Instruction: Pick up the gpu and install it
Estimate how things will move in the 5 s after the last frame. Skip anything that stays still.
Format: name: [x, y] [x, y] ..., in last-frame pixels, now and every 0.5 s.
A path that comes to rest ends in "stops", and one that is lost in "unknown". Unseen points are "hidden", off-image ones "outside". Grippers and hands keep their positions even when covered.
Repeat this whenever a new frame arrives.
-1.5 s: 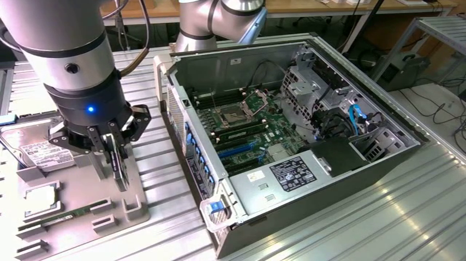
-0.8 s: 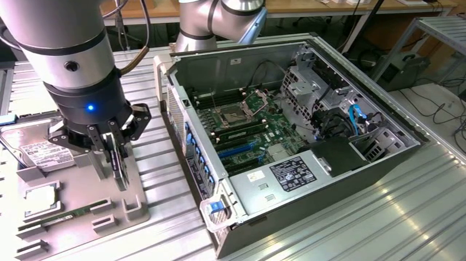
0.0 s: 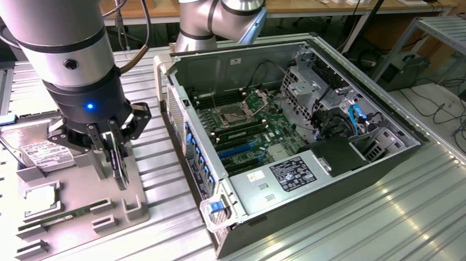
graphics card: [117, 162] [117, 161] [117, 160] [116, 158] [116, 157] [115, 157] [115, 156] stops

